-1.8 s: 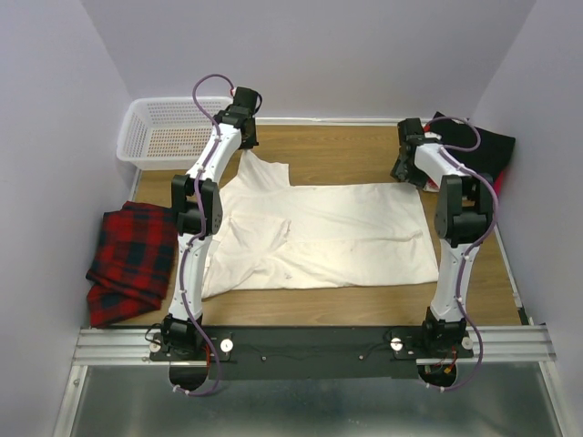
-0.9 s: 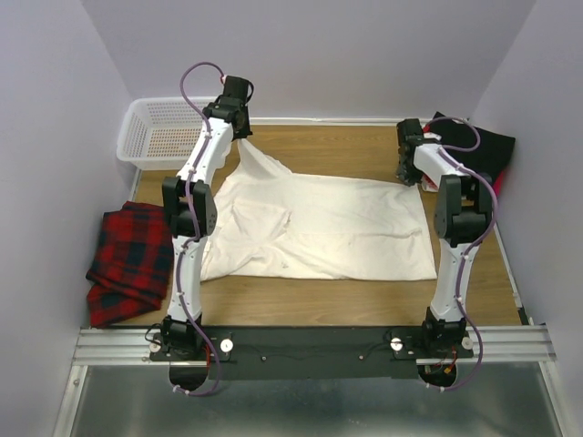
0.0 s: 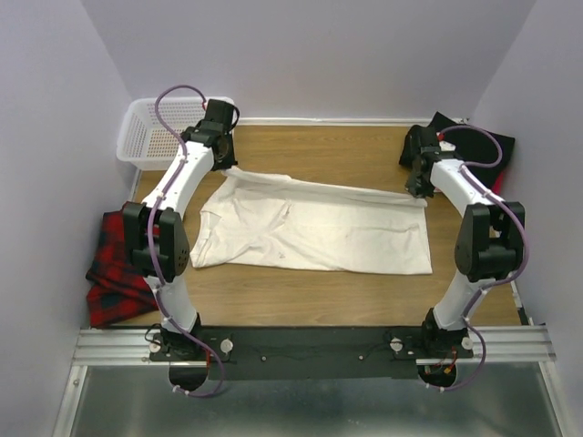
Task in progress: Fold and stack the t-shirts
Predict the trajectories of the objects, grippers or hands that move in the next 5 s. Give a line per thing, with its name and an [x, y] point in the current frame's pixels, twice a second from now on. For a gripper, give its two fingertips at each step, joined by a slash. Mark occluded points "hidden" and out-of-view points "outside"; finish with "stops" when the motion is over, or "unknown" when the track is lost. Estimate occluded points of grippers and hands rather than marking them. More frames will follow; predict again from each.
robot's left gripper: [224, 167]/[224, 167] [218, 208]/[218, 208] [212, 237]/[219, 235] [214, 211]/[222, 208] [250, 198]/[259, 198] [261, 203]/[270, 203] [261, 206]/[261, 206] [267, 204]/[267, 204] [266, 251]/[272, 252] [267, 227]/[277, 227] [249, 229]/[258, 227]
robot's right gripper: [418, 196]/[418, 196] [416, 221]/[416, 221] [414, 224]/[424, 230] [412, 217]/[422, 224] [402, 211]/[413, 217] [402, 211]/[413, 217] [402, 212]/[412, 218] [402, 212]/[412, 218] [401, 214]/[412, 220] [400, 214]/[411, 219] [388, 220]/[399, 224]

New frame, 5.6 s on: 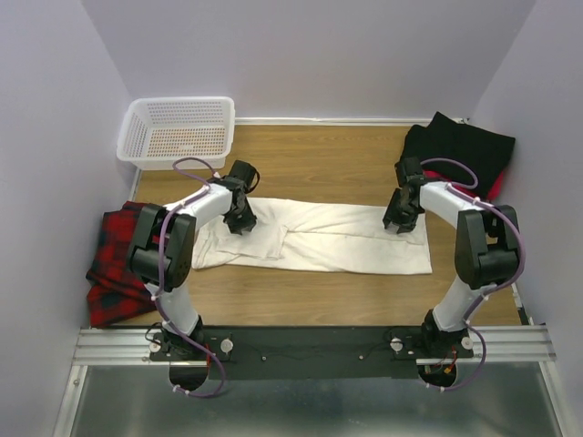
white t-shirt: [309, 235] [324, 226] [338, 217] [343, 216] [334, 222] [315, 224] [293, 221] [293, 220] [295, 218] [299, 216] [300, 215]
robot's left gripper: [242, 232]/[250, 229] [257, 196]/[264, 194] [277, 170]/[283, 168] [303, 150]/[306, 148] [319, 136]/[321, 133] [309, 128]/[312, 126] [283, 137]/[287, 136] [288, 156]/[293, 155] [283, 174]/[288, 173] [295, 165]/[299, 164] [289, 156]/[293, 155]
robot's right gripper: [387, 227]/[398, 232] [391, 239]/[401, 244] [391, 244]/[402, 250] [386, 254]/[396, 260] [363, 269]/[374, 273] [324, 282]/[336, 283] [296, 277]/[308, 275] [304, 237]/[320, 236] [317, 225]/[334, 224] [323, 222]/[341, 222] [332, 218]/[352, 218]

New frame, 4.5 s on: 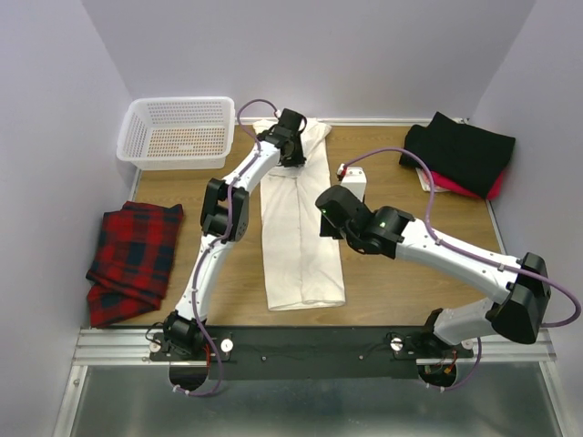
white t-shirt: [300, 216] [300, 215] [300, 215] [300, 215] [300, 215] [300, 215] [300, 215] [300, 220] [300, 225] [298, 212] [297, 195]
robot's left gripper: [297, 164]/[301, 163] [287, 152]/[291, 151] [253, 208]/[258, 207] [261, 268]/[269, 267] [268, 295]/[279, 294] [263, 307]/[274, 304] [272, 305]/[280, 302] [273, 308]/[273, 308] [268, 317]/[268, 317] [272, 276]/[272, 276] [262, 225]/[262, 225]
robot's right gripper: [324, 222]/[341, 222] [333, 218]/[353, 218] [338, 262]/[358, 260] [335, 283]/[353, 282] [336, 290]/[354, 290] [336, 294]/[352, 293] [336, 296]/[347, 294] [342, 302]/[342, 302] [344, 310]/[344, 310] [338, 274]/[338, 274] [339, 223]/[339, 223]

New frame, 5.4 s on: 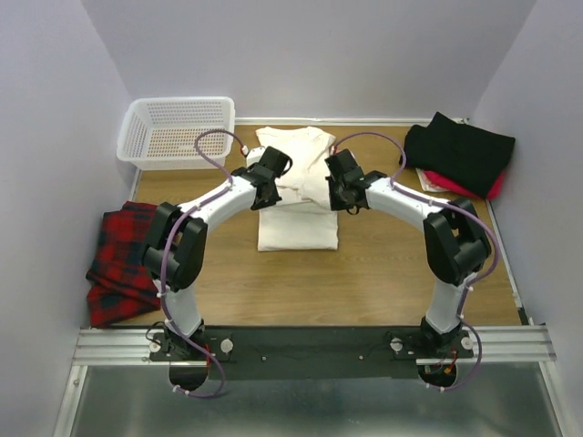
robot's left gripper: [266, 202]/[266, 202] [259, 185]/[267, 183] [240, 156]/[258, 151] [247, 197]/[264, 194] [259, 193]/[274, 192] [253, 166]/[269, 163] [243, 199]/[259, 198] [250, 233]/[266, 232] [258, 231]/[273, 229] [261, 231]/[274, 229] [264, 246]/[264, 246]
robot's right gripper: [336, 205]/[336, 205] [330, 183]/[336, 182] [335, 152]/[351, 153] [338, 187]/[354, 187] [324, 192]/[339, 192] [326, 166]/[341, 168] [335, 194]/[351, 194] [336, 230]/[351, 232] [329, 230]/[343, 232] [325, 233]/[329, 234] [328, 248]/[328, 248]

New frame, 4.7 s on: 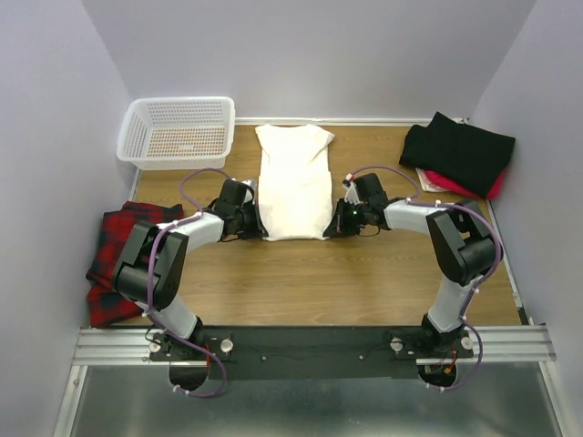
white t-shirt: [294, 183] [295, 198] [295, 213] [293, 213] [292, 207] [293, 204] [296, 189] stops
robot's left gripper: [268, 235]/[268, 235] [261, 256]/[261, 256] [261, 261]/[261, 261] [255, 242]/[255, 242] [257, 198]/[257, 198] [267, 181]/[267, 181] [263, 169]/[269, 169] [243, 162]/[262, 159] [251, 163]/[271, 160] [264, 164]/[278, 160] [274, 159]/[274, 159]
robot's right gripper: [325, 235]/[325, 235] [329, 264]/[329, 264] [334, 268]/[334, 268] [336, 245]/[336, 245] [331, 204]/[331, 204] [331, 195]/[331, 195] [329, 170]/[329, 170] [319, 144]/[326, 144] [323, 169]/[337, 169] [325, 163]/[337, 163] [331, 162]/[331, 162]

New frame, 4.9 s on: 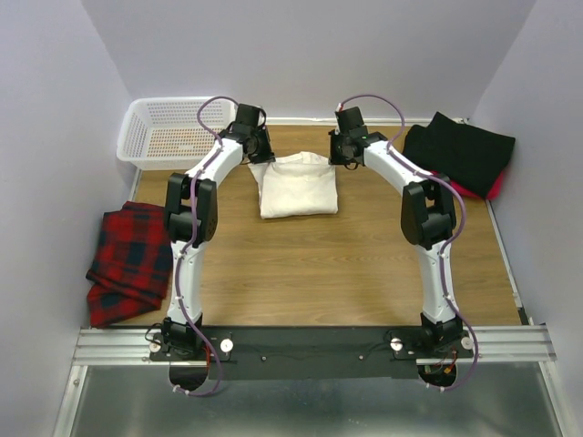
robot's left gripper: [274, 159]/[274, 159] [268, 160]/[268, 160] [259, 150]/[259, 150] [260, 155]/[260, 155] [245, 147]/[258, 142] [262, 162]/[274, 159] [270, 166]/[281, 164] [253, 168]/[264, 165] [251, 169]/[263, 166] [246, 157]/[258, 154] [255, 196]/[267, 195]
robot's right gripper: [330, 162]/[331, 162] [332, 164]/[332, 164] [328, 152]/[328, 152] [319, 152]/[319, 152] [327, 137]/[340, 139] [324, 150]/[334, 152] [311, 180]/[316, 181] [312, 187]/[316, 188] [313, 186]/[317, 187] [317, 163]/[337, 165] [325, 166]/[345, 169]

